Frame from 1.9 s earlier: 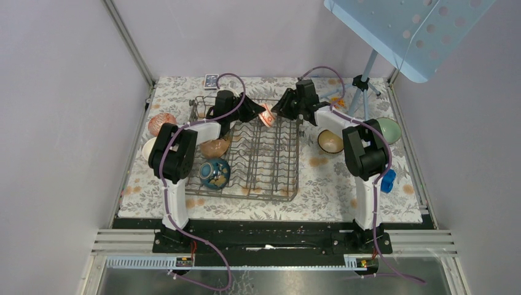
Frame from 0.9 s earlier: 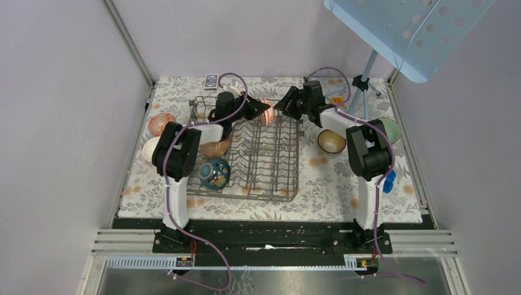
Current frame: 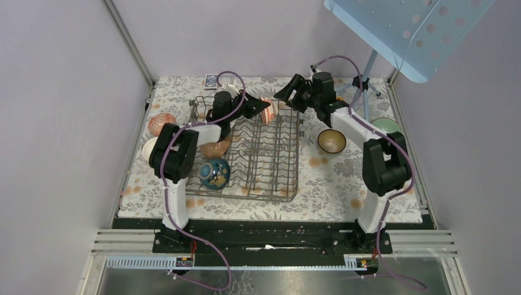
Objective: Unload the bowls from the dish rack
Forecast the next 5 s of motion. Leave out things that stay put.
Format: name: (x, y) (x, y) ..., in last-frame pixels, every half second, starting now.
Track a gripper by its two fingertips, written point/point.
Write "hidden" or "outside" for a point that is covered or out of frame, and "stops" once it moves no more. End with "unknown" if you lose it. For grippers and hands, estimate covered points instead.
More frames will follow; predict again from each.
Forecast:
orange and white patterned bowl: (269, 111) (261, 99) (262, 137) (264, 166) (267, 181) (268, 191) (266, 194) (266, 195) (266, 196) (265, 198) (276, 178)
robot's left gripper: (269, 103)/(269, 103) (263, 93)/(263, 93) (262, 133)/(262, 133) (270, 186)/(270, 186) (267, 199)/(267, 199) (263, 208)/(263, 208) (260, 211)/(260, 211) (260, 212)/(260, 212) (260, 214)/(260, 214) (264, 194)/(258, 221) (256, 158)/(274, 186)
robot's right gripper: (275, 96)/(286, 103) (277, 103)/(289, 107) (300, 138)/(313, 135) (303, 151)/(317, 147) (289, 166)/(303, 159) (277, 175)/(288, 166) (275, 184)/(285, 176) (277, 187)/(283, 182) (278, 188)/(279, 186) (278, 187)/(278, 187) (291, 168)/(291, 168)

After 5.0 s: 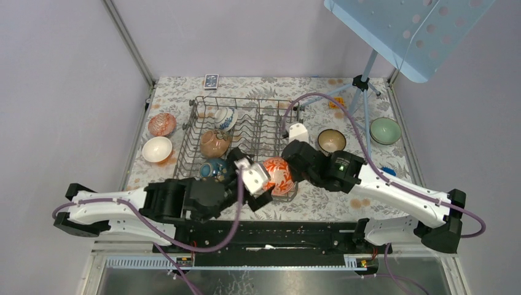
orange and white patterned bowl: (277, 176) (284, 160) (283, 155) (282, 155) (281, 155) (274, 146) (252, 127) (218, 121) (184, 115) (161, 113) (160, 117)
robot's left gripper: (255, 157)/(274, 184) (257, 148)/(278, 142) (262, 149)/(272, 145) (265, 151)/(271, 149) (267, 155)/(270, 155) (265, 158)/(265, 158) (227, 113)/(227, 113) (176, 106)/(176, 106) (156, 116)/(156, 116) (157, 125)/(157, 125) (155, 128)/(155, 128)
robot's right gripper: (292, 167)/(292, 167) (303, 152)/(303, 152) (299, 153)/(299, 153) (298, 153)/(298, 153) (298, 153)/(298, 153) (282, 153)/(302, 152) (289, 147)/(313, 142) (287, 174)/(308, 168) stops

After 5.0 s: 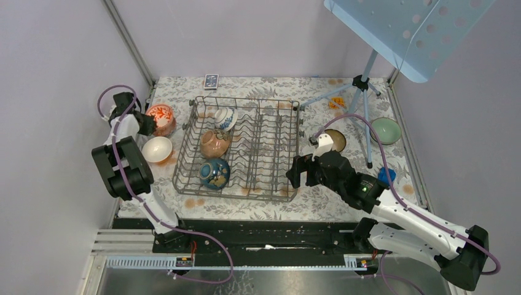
robot's left gripper: (155, 128)/(155, 128) (156, 130)/(156, 130) (157, 133)/(157, 132) (156, 134)/(157, 129) (154, 133)/(156, 127) (152, 135)/(155, 130) (153, 133)/(154, 132) (154, 134)/(154, 133) (154, 133)/(156, 128) (168, 108)/(177, 96) (202, 146)/(218, 139)
robot's right gripper: (287, 173)/(308, 166) (287, 174)/(308, 168) (288, 175)/(308, 168) (288, 175)/(308, 169) (288, 176)/(309, 169) (289, 176)/(309, 170) (289, 176)/(309, 170) (289, 176)/(309, 170) (288, 176)/(309, 170) (288, 173)/(308, 166) (268, 167)/(286, 162)

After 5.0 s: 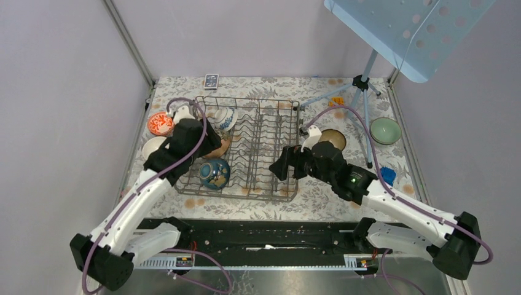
robot's left gripper: (203, 144)/(218, 137) (187, 164)/(207, 152) (196, 178)/(209, 168) (199, 177)/(208, 168) (197, 176)/(206, 167) (195, 176)/(204, 167) (193, 176)/(202, 167) (190, 177)/(199, 167) (186, 177)/(195, 167) (184, 182)/(193, 172) (181, 183)/(191, 172)
robot's right gripper: (270, 167)/(288, 162) (232, 167)/(247, 168) (221, 168)/(235, 172) (220, 170)/(230, 174) (220, 172)/(227, 176) (218, 175)/(224, 177) (215, 173)/(220, 176) (213, 173)/(216, 175) (208, 171)/(210, 173) (203, 170)/(203, 171) (201, 170)/(202, 171)

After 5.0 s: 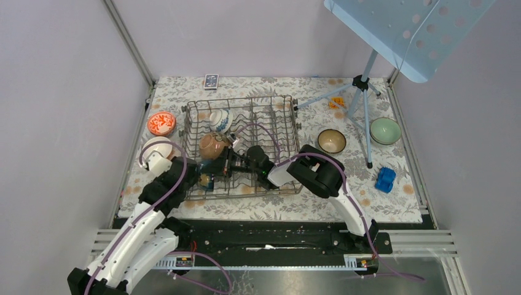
dark blue bowl with tan interior: (204, 175) (203, 175) (211, 162) (246, 151) (291, 161) (298, 173) (290, 193) (289, 196) (287, 198) stops
robot's left gripper: (181, 183)/(191, 172) (177, 171)/(190, 154) (167, 148)/(184, 129) (179, 127)/(200, 112) (232, 117)/(250, 113) (244, 134)/(258, 140) (268, 154)/(287, 174) (262, 164)/(276, 183) (270, 174)/(276, 184) (269, 175)/(277, 187) (275, 183)/(275, 184)
robot's right gripper: (201, 170)/(201, 171) (199, 172)/(200, 172) (198, 162)/(198, 163) (246, 147)/(247, 147) (289, 174)/(290, 171) (294, 196)/(295, 194) (294, 211)/(293, 209) stops

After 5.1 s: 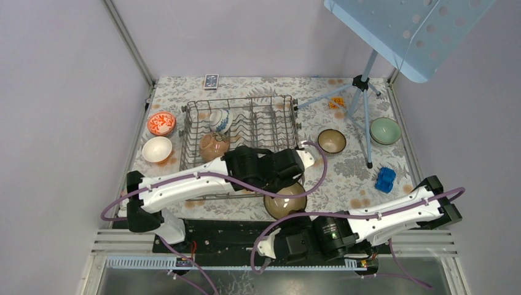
dark blue bowl with tan interior: (285, 200) (281, 193) (267, 169) (255, 146) (255, 152) (254, 155) (255, 154) (264, 155) (273, 156) (322, 163) (333, 168)
robot's left gripper: (275, 183)/(275, 184) (273, 184)/(274, 185) (260, 156)/(261, 157) (240, 147)/(241, 147) (238, 159)/(239, 159) (240, 161)/(240, 161) (239, 159)/(240, 159) (240, 160)/(241, 160) (230, 144)/(253, 136) (214, 155)/(236, 146) (212, 158)/(233, 148)
robot's right gripper: (291, 214)/(291, 212) (293, 216)/(287, 202) (273, 223)/(273, 192) (261, 158)/(289, 145) (272, 142)/(290, 142) (263, 144)/(273, 144) (268, 145)/(273, 145) (272, 148)/(272, 148) (290, 148)/(290, 148) (342, 159)/(342, 159) (351, 173)/(351, 173)

